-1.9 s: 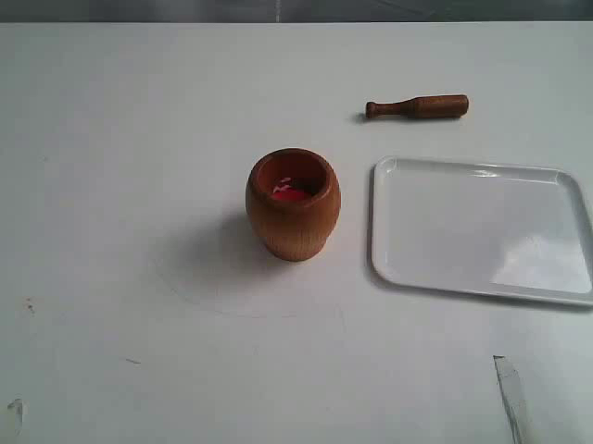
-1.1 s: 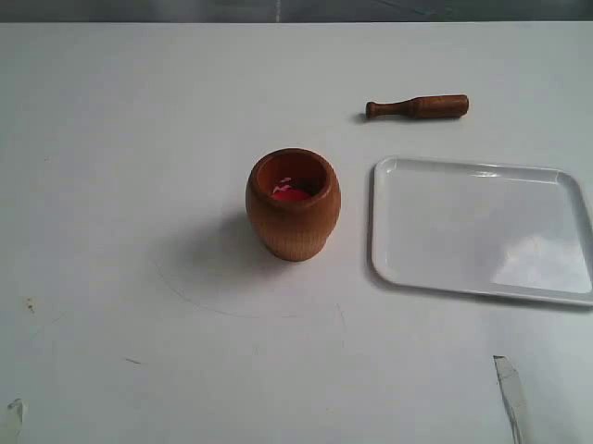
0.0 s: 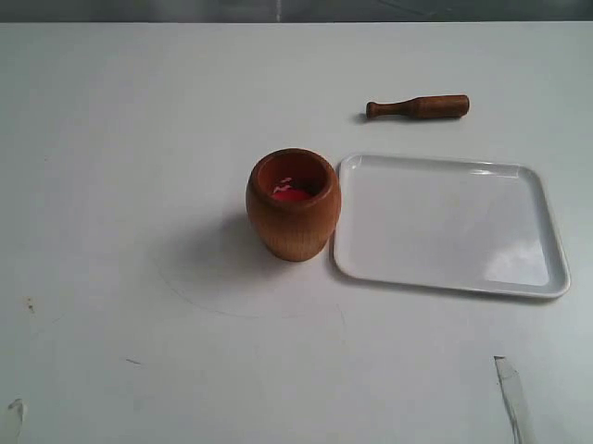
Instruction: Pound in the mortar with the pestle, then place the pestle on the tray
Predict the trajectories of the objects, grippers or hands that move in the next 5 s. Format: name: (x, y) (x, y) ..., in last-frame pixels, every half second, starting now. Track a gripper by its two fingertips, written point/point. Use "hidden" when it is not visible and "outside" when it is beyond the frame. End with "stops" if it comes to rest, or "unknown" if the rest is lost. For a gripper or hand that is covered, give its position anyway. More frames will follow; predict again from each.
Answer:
brown wooden pestle: (420, 107) (420, 107) (420, 107) (420, 107) (420, 107) (420, 108) (420, 109) (407, 88) (378, 37) (384, 7) hidden
robot's right gripper: outside outside outside (422, 61)/(422, 61) (391, 88)/(391, 74) (400, 115)/(405, 83) (399, 121)/(403, 90) (390, 100)/(393, 86) outside outside outside

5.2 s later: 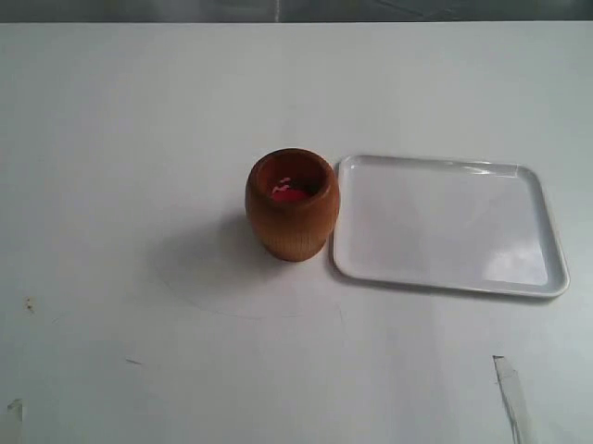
brown wooden pestle: hidden (323, 22) (295, 107) (288, 110) (286, 93) (281, 149) (282, 150) (283, 151) (292, 74) (281, 150) (405, 76)
robot's right gripper: outside outside (281, 107)/(292, 94) (288, 69)/(301, 54) (277, 87)/(288, 70) (276, 139)/(286, 126) (293, 6)/outside (276, 145)/(286, 132) outside (275, 143)/(284, 130) (384, 38)/(402, 24)

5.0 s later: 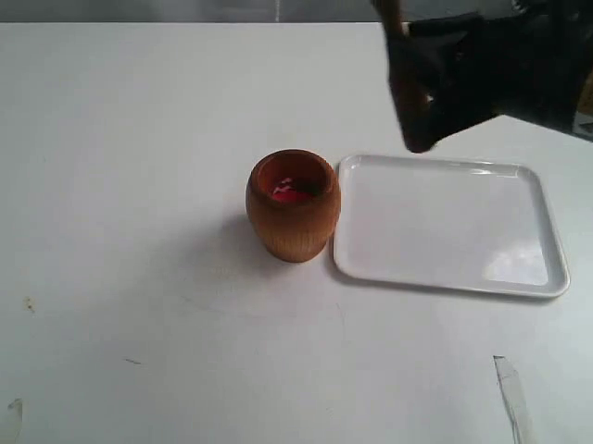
brown wooden pestle: (405, 76) (434, 225) (442, 211) (450, 201) (458, 190) (464, 177) (464, 174) stops
robot's right gripper: (384, 38)/(402, 24) (426, 200)/(433, 196) (417, 181)/(417, 181) (502, 5)/(502, 5) (568, 90)/(568, 90) outside outside outside outside outside outside

